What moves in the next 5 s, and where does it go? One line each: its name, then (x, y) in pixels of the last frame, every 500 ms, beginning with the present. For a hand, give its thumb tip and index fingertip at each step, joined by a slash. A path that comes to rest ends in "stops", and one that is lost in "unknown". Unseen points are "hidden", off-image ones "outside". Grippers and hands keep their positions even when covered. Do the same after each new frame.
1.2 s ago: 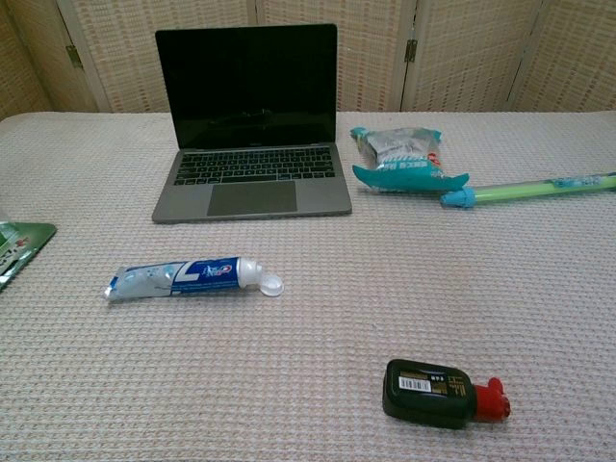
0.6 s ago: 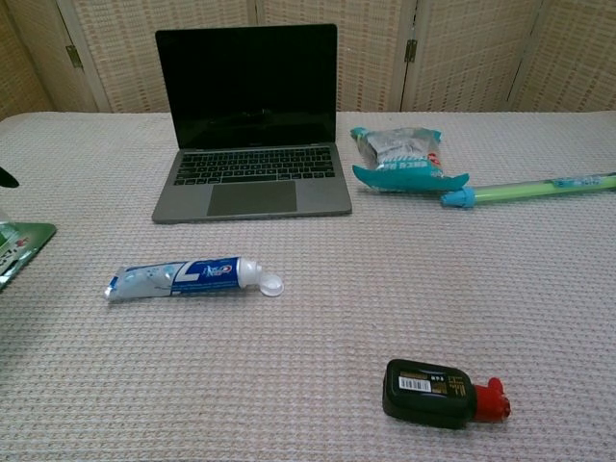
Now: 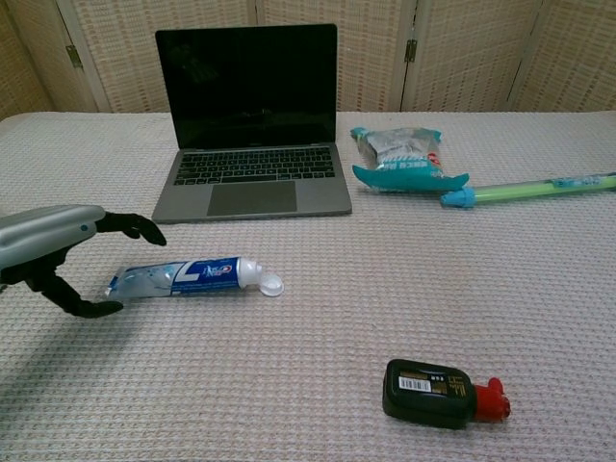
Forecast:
blue and white toothpaste tube: (189, 278) (189, 278) (191, 273) (197, 253) (236, 206) (286, 154) (305, 140) (295, 166) (285, 172) (277, 149) (282, 131)
left robot hand: (122, 306)/(165, 244) (147, 300)/(176, 256) (151, 289)/(168, 260) (161, 271)/(171, 245) (193, 234)/(205, 199) (230, 198)/(246, 151) (246, 193)/(262, 141) (242, 217)/(259, 164) (232, 222)/(249, 169) (227, 203)/(238, 151) (230, 191)/(244, 133)
right robot hand: outside outside outside outside outside (488, 155)/(515, 0) (448, 147)/(466, 0) (406, 124)/(403, 0) (402, 109)/(374, 7) (405, 109)/(354, 20) (338, 122)/(264, 1)

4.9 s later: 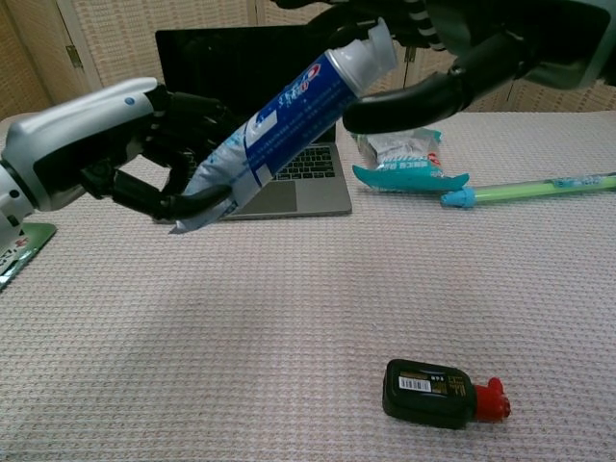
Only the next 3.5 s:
blue and white toothpaste tube: (283, 130) (276, 136) (265, 146) (260, 150) (256, 151) (205, 197) (158, 249) (149, 268)
left robot hand: (231, 191)/(244, 133) (226, 193)/(239, 137) (216, 193)/(229, 142) (212, 195)/(224, 145) (207, 194)/(218, 146) (164, 225)/(177, 187) (123, 265)/(141, 234) (72, 247)/(95, 181)
right robot hand: (345, 120)/(269, 0) (298, 131)/(231, 7) (292, 160)/(227, 31) (298, 159)/(233, 31) (310, 155)/(244, 29) (402, 121)/(351, 16) (498, 100)/(458, 10) outside

